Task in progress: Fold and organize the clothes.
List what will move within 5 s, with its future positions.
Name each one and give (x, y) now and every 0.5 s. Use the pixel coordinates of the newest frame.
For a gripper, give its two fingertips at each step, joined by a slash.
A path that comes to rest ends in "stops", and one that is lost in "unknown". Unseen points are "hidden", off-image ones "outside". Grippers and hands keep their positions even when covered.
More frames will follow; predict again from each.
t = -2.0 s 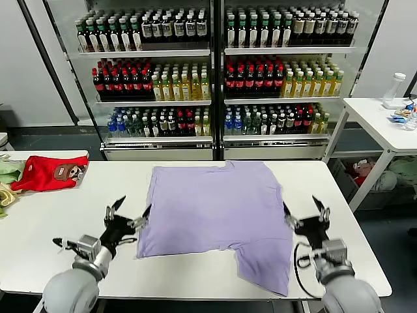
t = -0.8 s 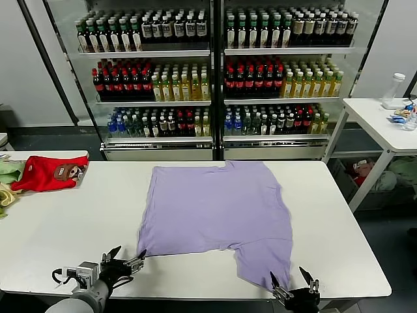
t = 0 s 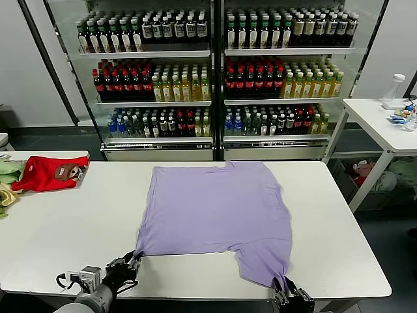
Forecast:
purple T-shirt: (222, 214) (220, 221) (216, 232) (215, 227) (215, 220) (214, 216) (214, 214) stops
robot's left gripper: (136, 255)/(142, 256) (135, 259)/(136, 260) (123, 282)/(124, 282) (126, 253)/(128, 254) (137, 231)/(138, 231) (139, 222)/(140, 222) (142, 217)/(143, 217) (141, 214)/(142, 214) (138, 213)/(143, 214) (121, 213)/(141, 215) (122, 230)/(146, 231)
robot's right gripper: (283, 283)/(277, 284) (293, 285)/(291, 285) (295, 288)/(292, 288) (291, 253)/(289, 253) (288, 232)/(286, 232) (281, 217)/(279, 217) (279, 211)/(277, 211) (278, 210)/(276, 210) (275, 206)/(267, 207) (280, 193)/(258, 195) (294, 218)/(269, 220)

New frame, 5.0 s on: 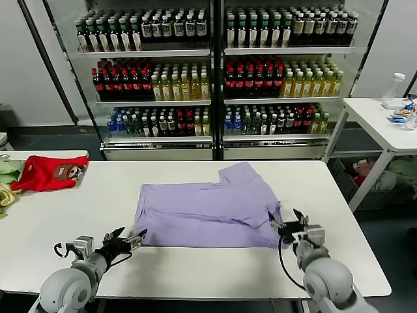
purple T-shirt: (214, 212) (214, 212) (213, 215) (212, 225) (208, 237) stops
robot's left gripper: (122, 231)/(145, 232) (123, 239)/(142, 240) (136, 244)/(140, 244) (132, 251)/(133, 251) (120, 263)/(121, 263) (106, 240)/(122, 242) (112, 209)/(136, 212) (117, 203)/(138, 206) (119, 203)/(139, 206) (122, 205)/(140, 207) (131, 207)/(137, 208)
robot's right gripper: (295, 219)/(270, 222) (290, 235)/(271, 236) (281, 239)/(278, 239) (284, 248)/(282, 248) (284, 266)/(279, 266) (297, 230)/(276, 232) (274, 176)/(251, 178) (261, 171)/(240, 172) (256, 175)/(236, 176) (252, 179)/(234, 181) (245, 180)/(239, 180)

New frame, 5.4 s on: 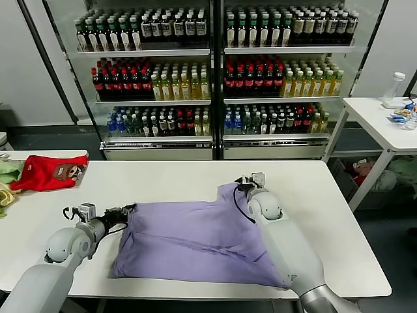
purple T-shirt: (207, 239) (206, 240) (203, 245) (204, 248) (204, 251) (205, 253) stops
robot's left gripper: (134, 208)/(135, 208) (131, 203)/(132, 203) (129, 208)/(130, 208) (127, 222)/(128, 222) (125, 234)/(126, 234) (124, 240)/(125, 240) (125, 241)/(126, 241) (124, 243)/(125, 243) (116, 246)/(121, 247) (108, 245)/(128, 247) (110, 255)/(131, 253)
robot's right gripper: (245, 177)/(244, 177) (256, 183)/(255, 183) (263, 199)/(261, 199) (268, 211)/(266, 211) (272, 217)/(270, 217) (274, 222)/(272, 222) (276, 229)/(274, 229) (277, 233)/(275, 233) (276, 241)/(269, 241) (294, 237)/(270, 238) (300, 235)/(270, 237)

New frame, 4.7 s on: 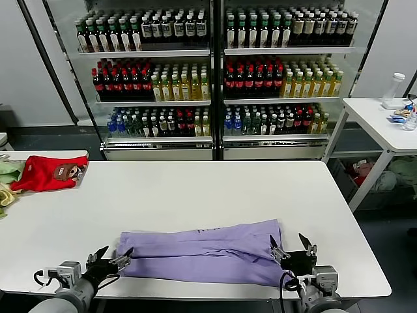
purple T-shirt: (204, 255) (204, 255) (200, 255) (159, 253) (140, 251) (152, 252) (157, 252) (159, 252) stops
robot's left gripper: (106, 249)/(132, 250) (115, 255)/(130, 254) (124, 255)/(126, 254) (74, 238)/(76, 238) (63, 221)/(66, 221) (138, 227)/(140, 227) (167, 229)/(169, 230) (179, 228)/(182, 229) (176, 216)/(194, 219) (110, 234)/(136, 233) (103, 247)/(127, 244)
robot's right gripper: (299, 236)/(270, 238) (300, 235)/(270, 237) (298, 235)/(269, 237) (296, 231)/(267, 234) (300, 230)/(270, 232) (301, 230)/(271, 232) (302, 232)/(272, 233) (300, 233)/(270, 235) (296, 231)/(267, 233) (292, 229)/(263, 231) (294, 228)/(264, 230)

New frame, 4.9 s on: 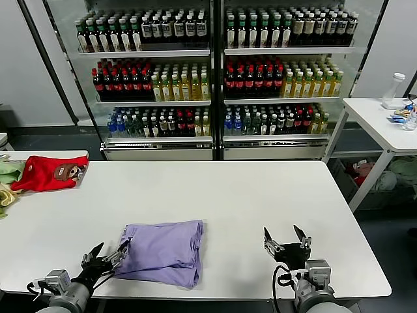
purple T-shirt: (160, 253) (160, 253) (160, 253) (149, 251) (101, 243) (101, 240) (161, 246) (172, 248) stops
robot's left gripper: (103, 246)/(127, 243) (110, 247)/(129, 245) (126, 249)/(132, 248) (110, 230)/(112, 230) (35, 212)/(38, 212) (115, 223)/(118, 223) (182, 207)/(194, 209) (129, 190)/(156, 195) (88, 197)/(118, 202) (81, 198)/(112, 202) (78, 200)/(109, 204)
robot's right gripper: (293, 228)/(264, 230) (294, 230)/(264, 233) (296, 231)/(266, 233) (300, 228)/(270, 230) (295, 226)/(266, 229) (300, 229)/(270, 231) (303, 231)/(272, 233) (287, 224)/(258, 227) (239, 229)/(214, 234) (222, 243)/(201, 246) (213, 245)/(206, 245)

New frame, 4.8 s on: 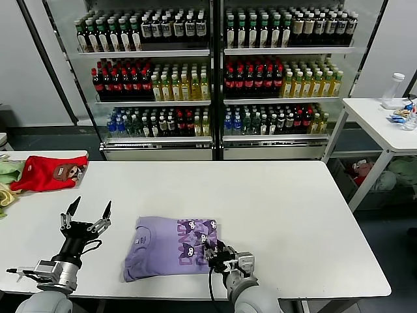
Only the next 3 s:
purple T-shirt: (172, 248) (174, 246) (207, 233) (212, 234) stops
robot's left gripper: (79, 200)/(110, 203) (77, 201)/(108, 204) (80, 201)/(111, 204) (91, 197)/(122, 202) (100, 188)/(130, 195) (93, 186)/(124, 193) (91, 181)/(122, 188)
robot's right gripper: (216, 244)/(204, 246) (214, 240)/(211, 241) (243, 220)/(240, 221) (257, 221)/(247, 222) (284, 204)/(258, 208) (297, 186)/(269, 191) (306, 181)/(278, 188)

